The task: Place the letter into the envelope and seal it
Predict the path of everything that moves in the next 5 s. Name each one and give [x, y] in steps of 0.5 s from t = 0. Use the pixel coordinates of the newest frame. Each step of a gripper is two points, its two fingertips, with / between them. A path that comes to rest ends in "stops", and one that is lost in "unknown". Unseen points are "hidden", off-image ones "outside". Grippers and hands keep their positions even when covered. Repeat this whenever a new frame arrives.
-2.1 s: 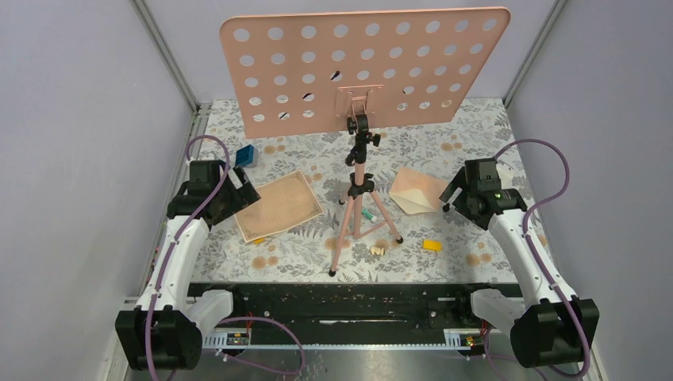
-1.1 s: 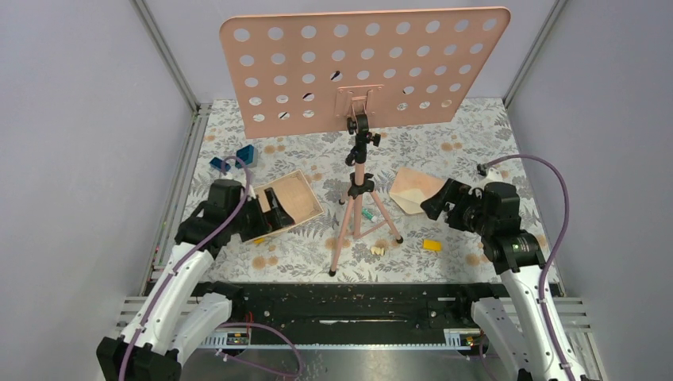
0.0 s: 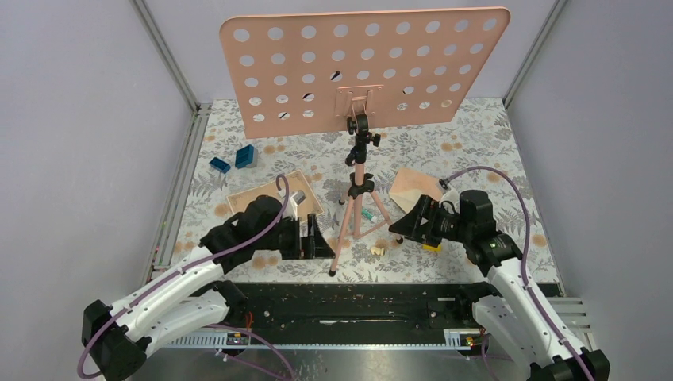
pink music stand: [362, 126] [362, 126] [362, 126] [362, 126] [363, 125] [363, 125] [365, 121] [366, 118] [363, 117] [356, 115] [349, 113]
robot's left gripper: [314, 256]/[335, 255] [332, 267]/[350, 267] [340, 259]/[359, 260] [341, 259]/[361, 260] [338, 257]/[357, 257] [345, 264]/[362, 264] [344, 258]/[361, 257] [342, 254]/[360, 253] [325, 248]/[343, 248] [296, 236]/[317, 231] [293, 235]/[314, 229]
robot's right gripper: [390, 228]/[404, 235] [391, 224]/[406, 231] [389, 223]/[403, 231] [385, 226]/[394, 233] [382, 224]/[392, 232] [381, 223]/[390, 231] [379, 217]/[388, 224] [378, 218]/[389, 225] [374, 221]/[383, 227] [356, 219]/[363, 227] [350, 213]/[357, 222]

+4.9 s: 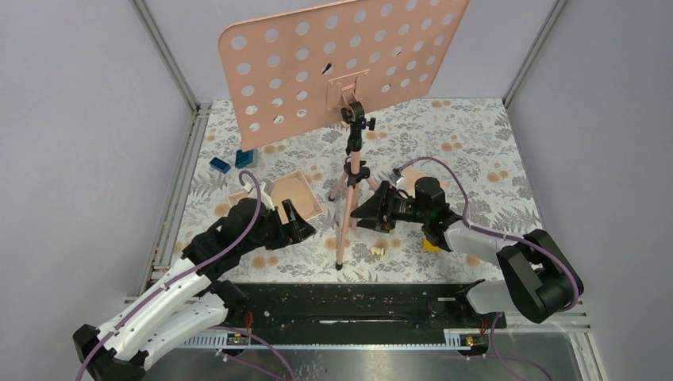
pink music stand: [349, 114] [345, 111] [345, 111] [345, 111] [343, 108] [337, 99] [326, 89] [320, 77] [321, 60] [322, 51] [321, 44]
robot's left gripper: [293, 235]/[314, 229] [292, 235]/[313, 229] [289, 233]/[311, 226] [286, 235]/[308, 228] [286, 233]/[308, 226] [286, 232]/[308, 225] [284, 233]/[307, 226] [281, 234]/[303, 227] [276, 234]/[300, 226] stops
robot's right gripper: [351, 214]/[357, 223] [347, 205]/[353, 214] [357, 213]/[364, 221] [350, 217]/[355, 226] [345, 211]/[350, 220] [340, 204]/[345, 213] [332, 193]/[338, 202] [329, 182]/[335, 193] [329, 161]/[336, 172] [328, 154]/[334, 165] [327, 147]/[334, 158]

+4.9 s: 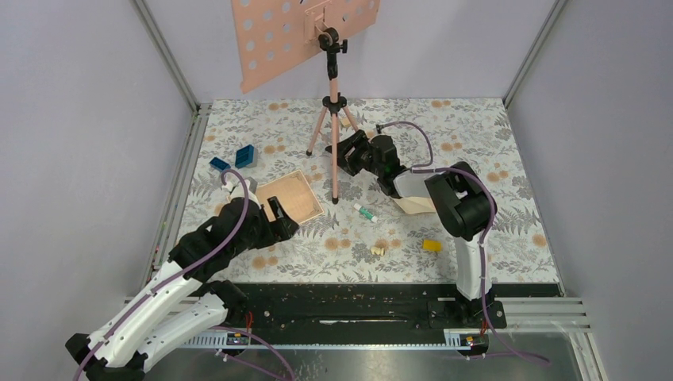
tan and cream letter: [277, 206] [277, 206] [277, 206] [277, 206] [278, 205] [284, 199] [284, 199] [284, 199] [284, 199] [286, 198] [289, 219]
robot's left gripper: [273, 233]/[297, 225] [272, 232]/[296, 224] [273, 230]/[299, 222] [230, 235]/[256, 213] [240, 234]/[256, 214] [246, 214]/[247, 214] [237, 222]/[257, 201] [241, 227]/[258, 205] [250, 218]/[261, 201] [256, 206]/[256, 206] [264, 217]/[264, 217]
robot's right gripper: [328, 148]/[334, 159] [326, 144]/[334, 155] [351, 151]/[361, 163] [385, 183]/[401, 191] [395, 208]/[414, 216] stops

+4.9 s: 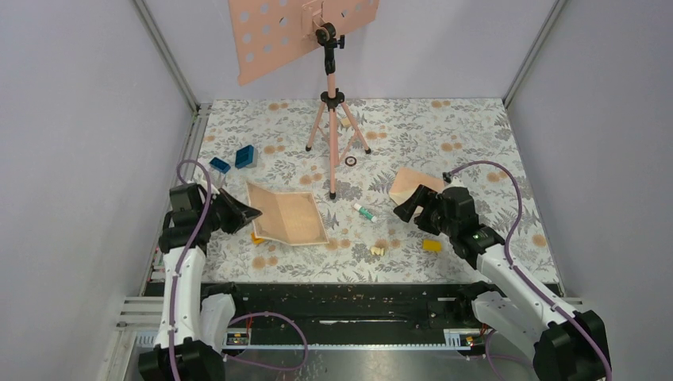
tan and cream letter: [287, 216] [305, 243] [319, 237] [332, 235] [340, 235] [340, 235] [338, 237] [330, 250] [326, 251] [322, 248] [319, 244]
robot's left gripper: [260, 212]/[260, 212] [275, 232]/[275, 232] [293, 225]/[299, 222] [329, 230]/[343, 228] [346, 239]/[357, 237] [334, 211]/[339, 210] [325, 227]/[329, 227] [310, 246]/[314, 245] [310, 234]/[314, 233] [306, 231]/[310, 230] [296, 241]/[300, 239]
robot's right gripper: [395, 210]/[414, 218] [393, 209]/[411, 218] [393, 209]/[411, 218] [393, 209]/[412, 218] [395, 210]/[414, 219] [381, 227]/[392, 230] [362, 242]/[362, 242] [354, 245]/[354, 245] [350, 261]/[350, 261] [353, 261]/[353, 261] [353, 228]/[353, 228]

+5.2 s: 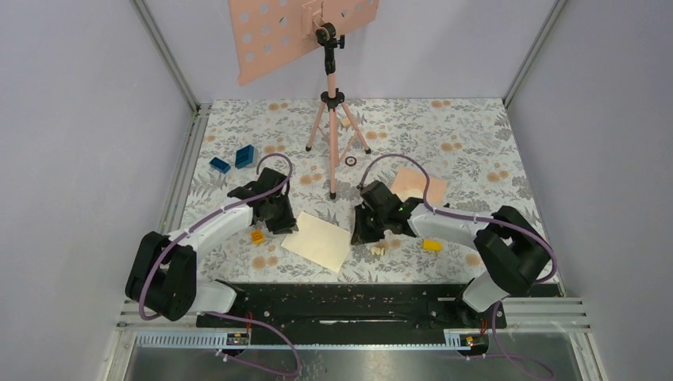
robot's left gripper: [292, 231]/[297, 229] [293, 231]/[297, 229] [290, 228]/[295, 226] [301, 229]/[305, 227] [302, 237]/[306, 235] [303, 237]/[307, 235] [325, 230]/[330, 228] [323, 239]/[328, 237] [323, 239]/[328, 237] [319, 236]/[322, 233] [315, 233]/[318, 230]
robot's right gripper: [352, 242]/[352, 242] [333, 258]/[333, 258] [353, 248]/[365, 248] [347, 244]/[360, 247] [336, 242]/[348, 247] [336, 241]/[348, 247] [344, 240]/[358, 248] [343, 240]/[355, 249] [331, 232]/[341, 241] [343, 233]/[356, 242] [341, 237]/[353, 248]

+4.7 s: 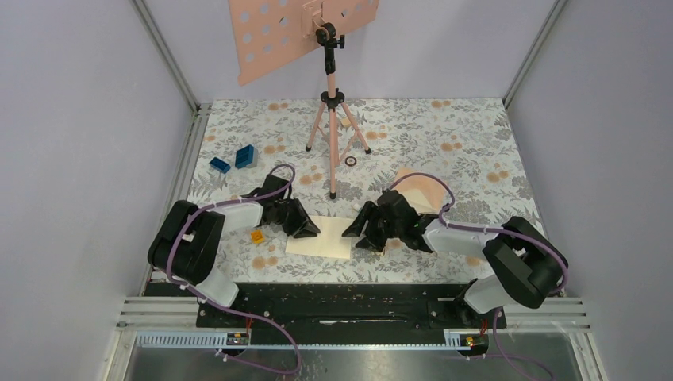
robot's left gripper: [316, 234]/[319, 231] [315, 233]/[318, 230] [315, 233]/[318, 230] [315, 233]/[318, 231] [314, 234]/[318, 231] [294, 227]/[300, 224] [284, 240]/[295, 235] [282, 240]/[294, 235] [290, 234]/[292, 233] [297, 232]/[297, 232] [317, 238]/[318, 237]
robot's right gripper: [344, 234]/[357, 244] [338, 236]/[350, 247] [333, 229]/[342, 237] [323, 225]/[329, 229] [312, 227]/[319, 230] [347, 236]/[357, 241] [343, 240]/[351, 245] [343, 242]/[347, 244] stops

